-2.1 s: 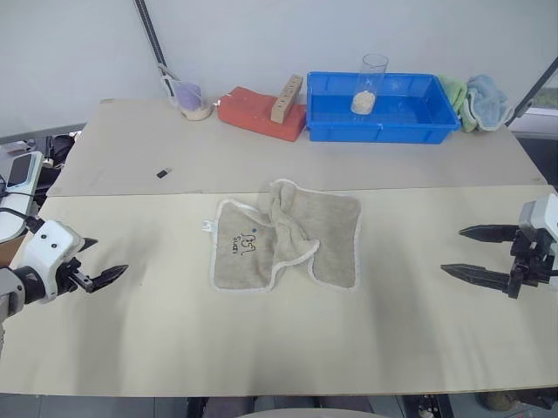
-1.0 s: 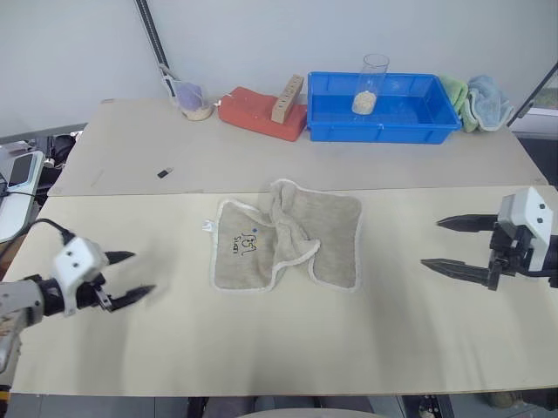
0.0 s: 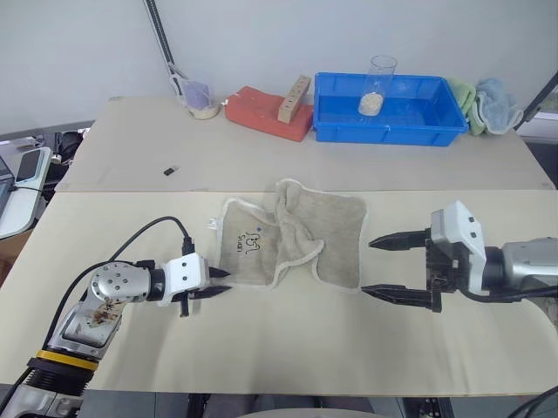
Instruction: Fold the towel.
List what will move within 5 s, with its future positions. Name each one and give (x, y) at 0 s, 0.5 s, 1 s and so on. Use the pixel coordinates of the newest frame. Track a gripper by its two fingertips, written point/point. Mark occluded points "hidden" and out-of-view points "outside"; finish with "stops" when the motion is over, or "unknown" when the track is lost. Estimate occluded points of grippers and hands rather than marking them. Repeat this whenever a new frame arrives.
beige towel: (292, 237) (290, 237) (287, 237) (288, 234) (306, 207) (312, 181) (309, 204) (305, 227) (303, 244) stops
left gripper: (232, 287)/(231, 274) (226, 285)/(224, 280) (220, 288)/(218, 283) (209, 270)/(207, 265) (185, 184)/(183, 181) (183, 208)/(181, 206) (189, 213)/(187, 211) (195, 219)/(193, 216) (200, 222)/(194, 216) (199, 217)/(181, 194) (242, 262)/(241, 219)
right gripper: (361, 288)/(368, 245) (353, 287)/(361, 257) (348, 282)/(353, 266) (362, 261)/(365, 257) (442, 185)/(444, 183) (462, 206)/(464, 204) (446, 216)/(448, 214) (430, 226)/(432, 224) (418, 231)/(425, 226) (423, 213)/(452, 195) (401, 241)/(434, 232)

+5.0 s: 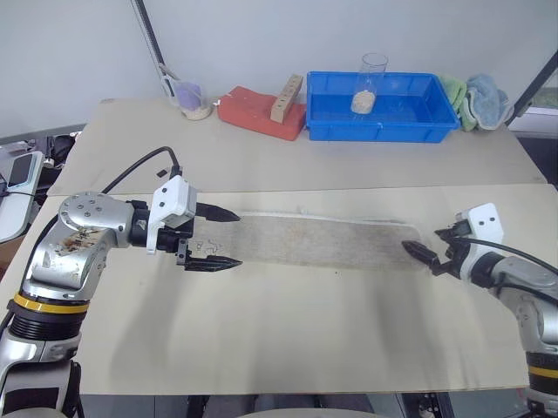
beige towel: (301, 242) (301, 242) (289, 240) (263, 237) (258, 236) (260, 236) (267, 235) (285, 232) (306, 230) (314, 233) (316, 234)
left gripper: (242, 262)/(241, 219) (240, 257)/(235, 215) (233, 256)/(225, 215) (229, 258)/(220, 218) (223, 255)/(208, 220) (199, 234)/(171, 221) (206, 237)/(192, 242) (235, 226)/(231, 226) (281, 212)/(274, 207) (333, 239)/(316, 214) (328, 250)/(311, 211)
right gripper: (401, 241)/(434, 232) (395, 237)/(405, 239) (363, 227)/(367, 229) (292, 220)/(297, 222) (270, 222)/(280, 221) (270, 230)/(292, 207) (279, 228)/(298, 194) (310, 241)/(324, 204) (347, 252)/(360, 214) (366, 256)/(382, 219) (368, 242)/(390, 211)

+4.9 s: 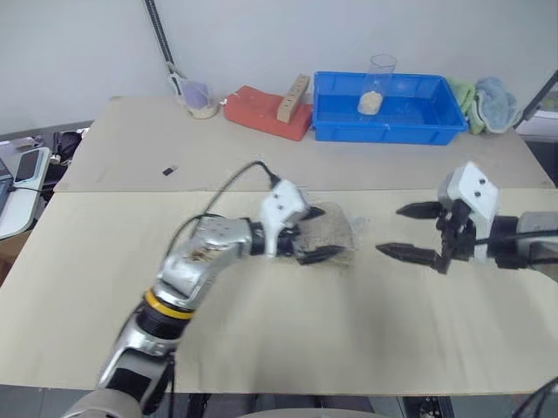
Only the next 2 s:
beige towel: (315, 234) (319, 235) (313, 234) (344, 215) (374, 205)
left gripper: (346, 248)/(326, 212) (255, 255)/(248, 210) (255, 264)/(251, 216) (259, 253)/(250, 208) (259, 250)/(249, 206)
right gripper: (375, 246)/(395, 212) (342, 225)/(369, 209) (334, 232)/(341, 233) (367, 210)/(374, 212) (392, 206)/(399, 207)

